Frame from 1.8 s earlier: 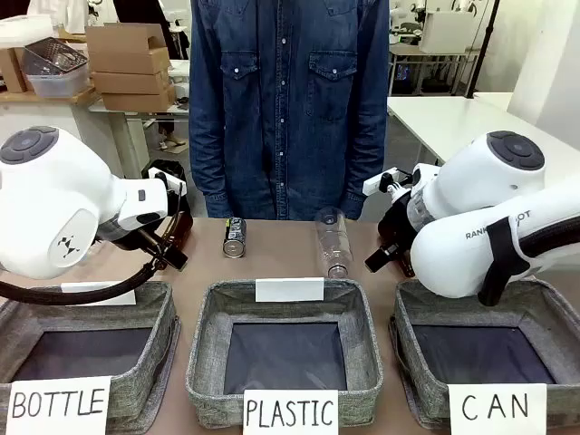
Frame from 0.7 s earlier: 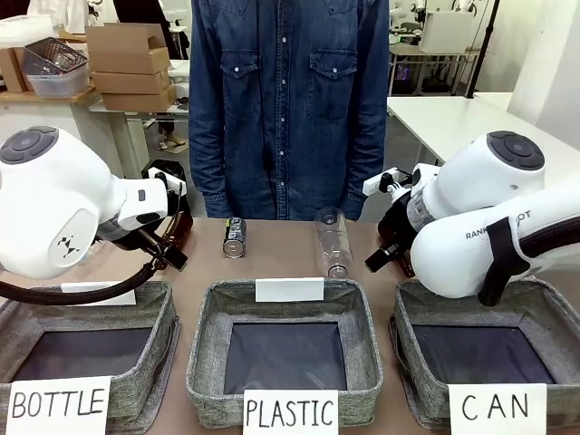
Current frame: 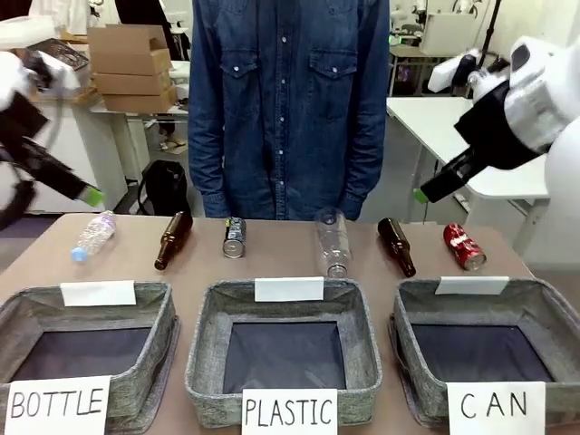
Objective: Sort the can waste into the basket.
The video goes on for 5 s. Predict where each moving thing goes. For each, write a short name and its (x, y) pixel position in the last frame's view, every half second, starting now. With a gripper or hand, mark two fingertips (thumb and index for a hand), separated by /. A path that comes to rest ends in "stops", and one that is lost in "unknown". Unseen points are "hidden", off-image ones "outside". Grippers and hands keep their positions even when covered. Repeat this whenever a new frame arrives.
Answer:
small plastic bottle with blue cap: (94, 236) (94, 236) (94, 236) (94, 236) (94, 236) (97, 239) (126, 219) (233, 116) (257, 105) (258, 252) (260, 327)
hand on the left: outside outside outside outside (178, 190)/(172, 206) (148, 217)/(127, 229) (141, 216)/(115, 230) (236, 101)/(253, 131) (248, 94)/(278, 111) (265, 227)/(254, 263) (268, 272)/(263, 297)
robot's left gripper: (100, 203)/(73, 179) (110, 212)/(91, 198) (20, 169)/(39, 199) (33, 129)/(51, 176) (15, 132)/(39, 180) (29, 143)/(45, 188) (31, 154)/(40, 197) outside (96, 146)/(101, 188) (59, 146)/(59, 188) (3, 161)/(6, 205)
robot's right gripper: (449, 170)/(414, 196) (459, 178)/(423, 196) (552, 184)/(540, 151) (552, 180)/(550, 126) (569, 185)/(567, 131) stops

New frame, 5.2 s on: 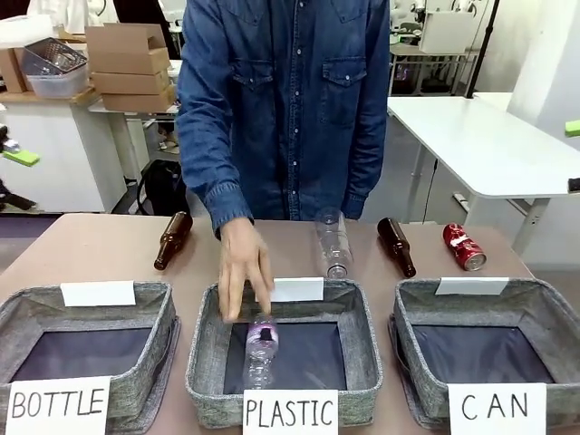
small plastic bottle with blue cap: (261, 357) (271, 356) (277, 356) stops
large clear plastic bottle: (333, 242) (333, 242) (333, 242) (333, 242) (333, 242) (333, 242) (333, 242) (333, 242) (329, 208) (319, 121) (309, 110)
black Pepsi can: hidden hidden (235, 237) (235, 237) (235, 237) (235, 237) (235, 237) (233, 237) (196, 230) (112, 214) (57, 205)
hand on the right: outside outside outside outside outside outside outside (323, 210)/(337, 223) (317, 201)/(325, 209) (331, 125)/(302, 134) (331, 114)/(291, 126)
robot's left gripper: (38, 165)/(39, 207) (23, 164)/(25, 207) (62, 153)/(61, 196) (236, 182)/(210, 210) (262, 227)/(227, 239) (256, 241)/(222, 243) (247, 241)/(227, 242) (244, 244)/(226, 245) (230, 231)/(215, 232) (155, 205)/(143, 204) (33, 222)/(38, 220)

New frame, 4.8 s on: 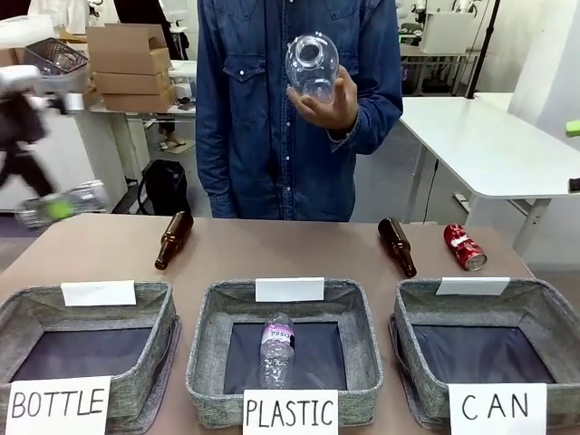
small plastic bottle with blue cap: (277, 356) (277, 356) (276, 356) (270, 354) (251, 347) (245, 344) stops
large clear plastic bottle: (313, 70) (303, 169) (293, 269) (287, 350) (292, 353) stops
black Pepsi can: (62, 204) (51, 206) (41, 208) (79, 209) (154, 208) (96, 208) (71, 212) (260, 235) (350, 253) (397, 262) (455, 275)
hand on the right: (340, 80)/(289, 90) (317, 164)/(294, 181) (295, 249)/(299, 272) (277, 319)/(303, 348) (276, 329)/(301, 358) (288, 263)/(300, 285) (311, 181)/(308, 194) (331, 222)/(337, 234) outside outside outside
robot's left gripper: (65, 217)/(64, 216) (33, 222)/(38, 220) (33, 222)/(38, 220) (74, 220)/(81, 215) (190, 226)/(192, 217) (12, 228)/(22, 218) (55, 222)/(63, 211) (251, 253)/(256, 240) (386, 295)/(380, 281) (391, 281)/(385, 266) (477, 294)/(467, 277)

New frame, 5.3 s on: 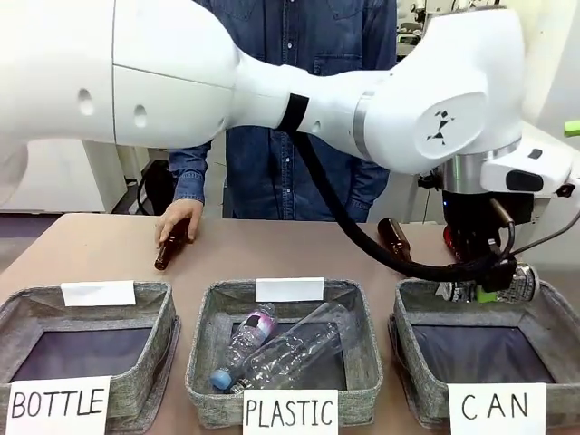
black Pepsi can: (489, 283) (475, 343) (479, 359) (487, 360) stops
brown glass bottle: (174, 239) (226, 185) (285, 89) (280, 70) (246, 109) (124, 289) (92, 352) (87, 350) stops
hand on the left: (191, 238)/(162, 241) (234, 181)/(222, 192) (274, 94)/(298, 107) (266, 81)/(295, 96) (224, 113)/(253, 133) (133, 275)/(107, 297) (112, 338)/(89, 364) (140, 283)/(110, 302) (213, 197)/(209, 209) outside outside
robot's left gripper: (487, 301)/(475, 282) (490, 303)/(469, 273) (497, 304)/(469, 267) (454, 282)/(431, 248) (330, 256)/(320, 224) (249, 271)/(241, 239) (426, 252)/(421, 226) (367, 230)/(363, 210) (209, 241)/(209, 238) (151, 203)/(164, 247) (150, 188)/(165, 238)
robot's right gripper: (568, 185)/(565, 130) outside outside outside/(578, 142) outside/(567, 146) (578, 191)/(560, 146) (578, 191)/(562, 146) (578, 192)/(562, 146) (560, 179)/(540, 135) (431, 184)/(418, 118) (420, 170)/(409, 101)

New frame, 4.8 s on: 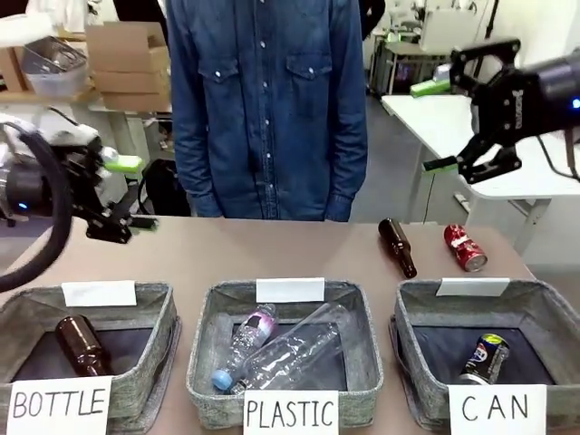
brown glass bottle: (396, 246) (396, 246) (396, 246) (396, 246) (379, 226) (358, 201) (298, 72) (301, 64) (299, 63) (279, 59) (224, 163)
hand on the left: outside outside outside outside outside outside outside (260, 202)/(256, 217) (279, 99)/(290, 118) (272, 57)/(289, 79) (227, 153)/(221, 180)
hand on the right: outside outside (333, 202)/(329, 212) (371, 222)/(388, 232) (365, 210)/(389, 225) (344, 188)/(371, 208) (309, 66)/(277, 82) (312, 59)/(281, 73) (311, 57)/(282, 82) (309, 131)/(294, 147) (337, 210)/(337, 220)
robot's left gripper: (133, 165)/(153, 218) (154, 196)/(168, 245) (152, 193)/(166, 242) stops
robot's right gripper: (420, 167)/(410, 98) (416, 175)/(404, 106) (421, 180)/(406, 113) (567, 233)/(507, 207) outside/(562, 203) (549, 207)/(503, 179) outside (554, 229)/(507, 207) (516, 239)/(474, 224) (505, 241)/(465, 227) (489, 242)/(454, 230)

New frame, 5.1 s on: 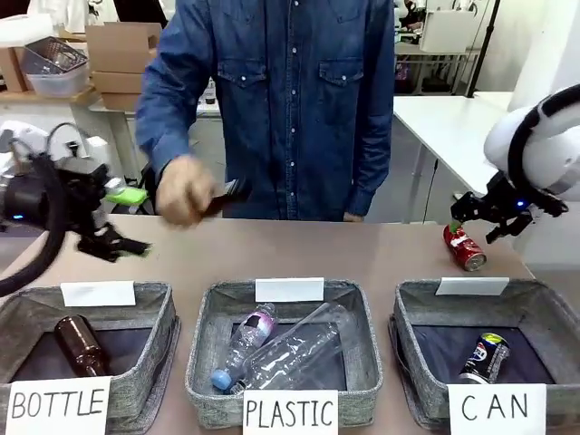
brown glass bottle: (85, 349) (85, 349) (72, 354) stops
brown glass bottle: (210, 198) (112, 321) (116, 343) (109, 341) stops
dented red can: (465, 247) (465, 247) (465, 247) (465, 247) (464, 247) (464, 247) (473, 235) (486, 256) (499, 278) (464, 305) (446, 338)
hand on the left: (215, 186)/(201, 214) (130, 309)/(93, 328) (138, 333)/(107, 358) (224, 194)/(219, 208) outside outside outside outside outside outside outside
robot's left gripper: (138, 201)/(149, 247) outside outside outside outside (17, 203)/(18, 253) (4, 207)/(6, 258) stops
robot's right gripper: (488, 241)/(453, 229) (484, 246)/(450, 233) (479, 244)/(446, 233) (465, 244)/(446, 239) (464, 246)/(447, 241) (463, 246)/(450, 242) (471, 233)/(457, 230) (509, 227)/(494, 221) (483, 273)/(475, 275) (491, 273)/(481, 281) (494, 271)/(482, 280)

